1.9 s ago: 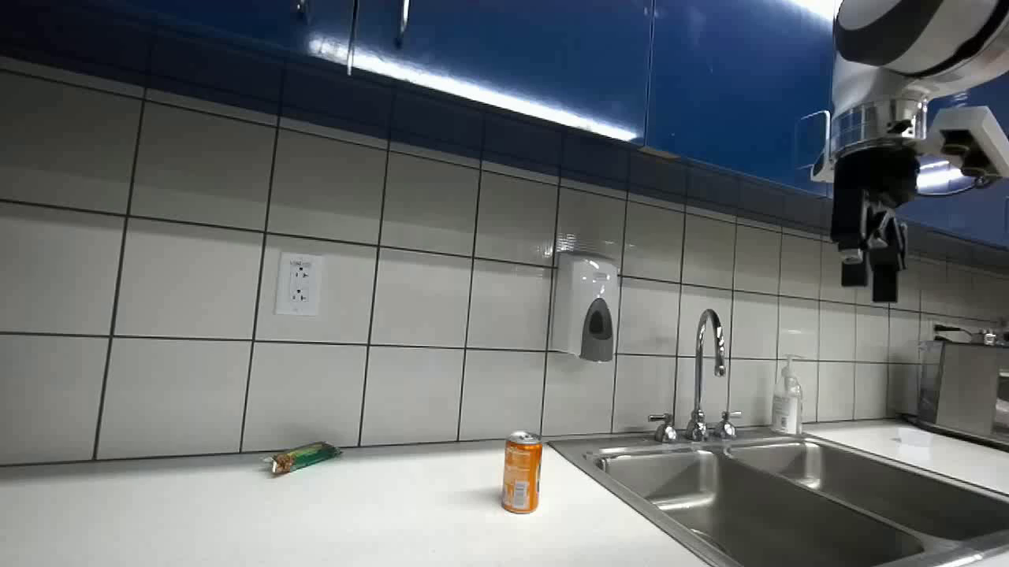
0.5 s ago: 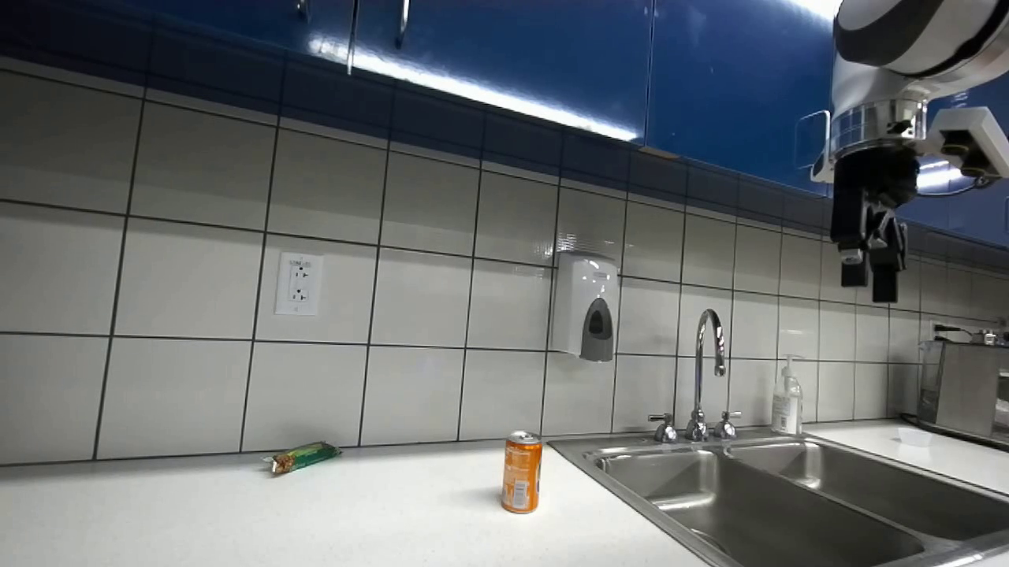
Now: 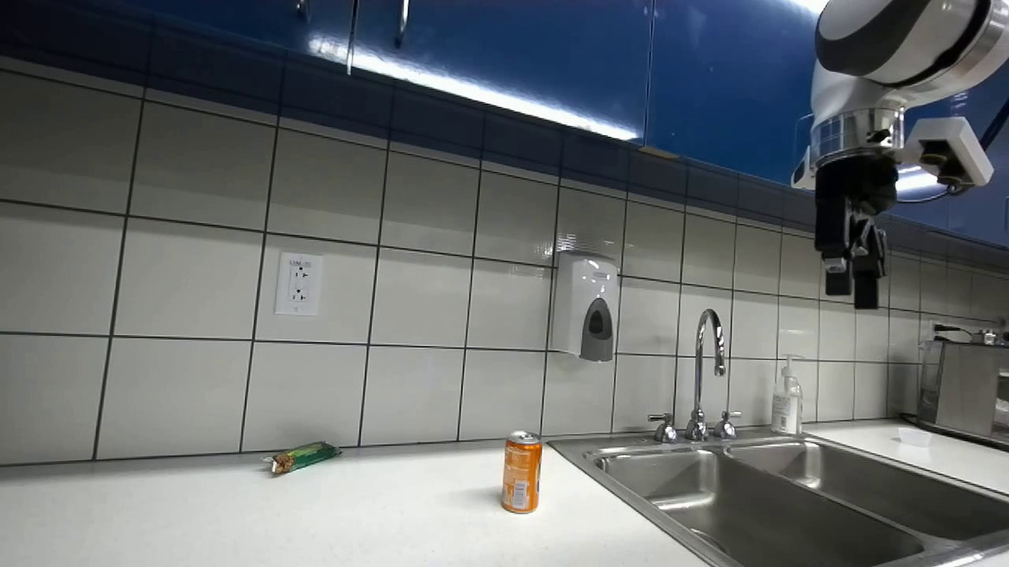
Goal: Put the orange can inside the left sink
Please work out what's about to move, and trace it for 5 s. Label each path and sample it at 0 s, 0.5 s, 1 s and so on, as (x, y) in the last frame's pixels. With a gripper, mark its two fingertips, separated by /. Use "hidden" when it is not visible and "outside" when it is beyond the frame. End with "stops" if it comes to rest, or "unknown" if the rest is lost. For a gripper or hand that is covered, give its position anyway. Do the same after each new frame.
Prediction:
gripper: (863, 309)/(842, 297) (804, 336)/(790, 332) (755, 360)/(743, 365) (715, 384)/(707, 395) (683, 393)/(678, 406) (624, 403)/(616, 416) (584, 412)/(563, 423) (559, 425)/(528, 434) (564, 433)/(531, 440) (557, 451)/(523, 459) (550, 461)/(516, 470)

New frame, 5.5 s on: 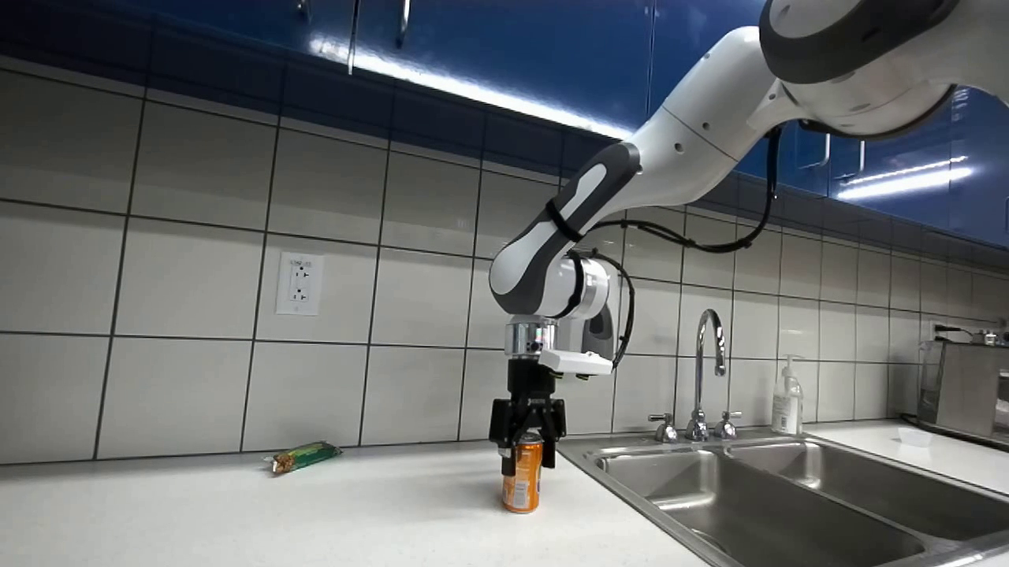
orange can: (522, 472) (522, 472) (519, 472) (523, 469) (542, 458) (581, 451) (626, 447) (680, 442) (732, 439) (757, 454) (762, 476)
gripper: (546, 466)/(512, 475) (539, 472)/(510, 479) (536, 473)/(513, 479) (537, 468)/(514, 474) (554, 459)/(531, 465) (594, 451)/(570, 456) (641, 449)/(617, 452) (697, 442)/(672, 444) (751, 441)/(729, 442) (775, 457)/(753, 458) (780, 479)/(759, 480)

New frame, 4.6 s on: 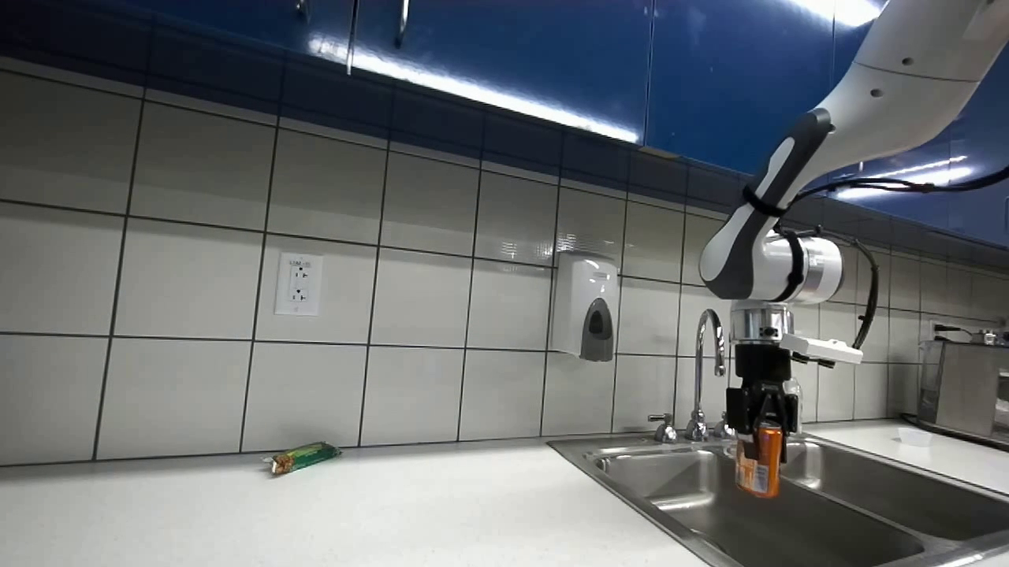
orange can: (760, 458) (763, 480) (764, 501) (764, 521) (765, 542) (764, 564) stops
gripper: (777, 461)/(755, 463) (781, 482)/(759, 484) (780, 493)/(758, 495) (780, 519)/(758, 521) (780, 542)/(758, 545) outside outside outside outside (767, 565)/outside (755, 527)/(724, 530)

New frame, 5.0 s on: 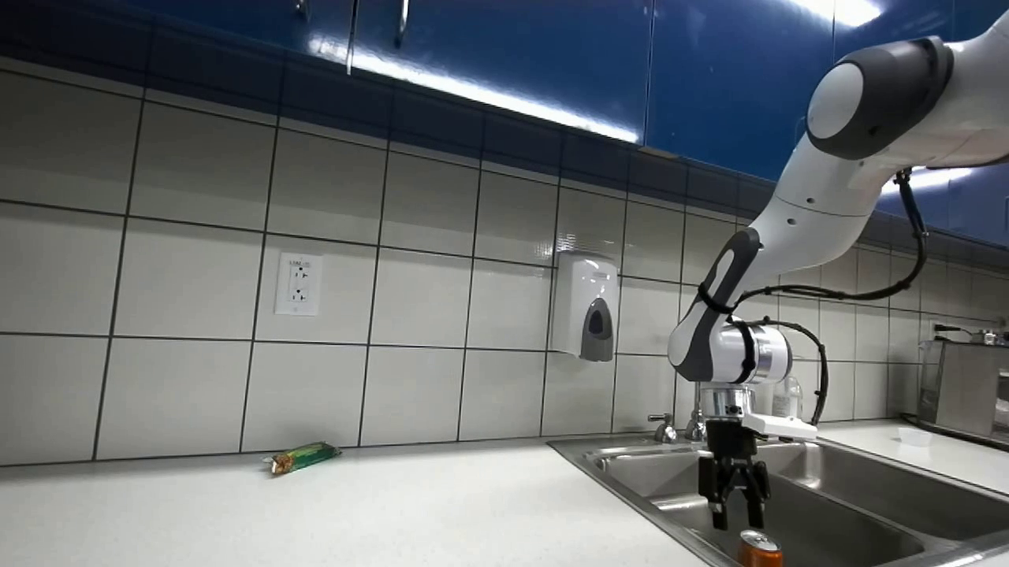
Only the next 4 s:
gripper: (755, 527)/(724, 530) (749, 493)/(721, 497) (738, 473)/(714, 479) (722, 457)/(702, 466) (707, 449)/(694, 462) (698, 453)/(690, 470) (696, 461)/(690, 480) (697, 465)/(692, 484) (713, 474)/(710, 495)

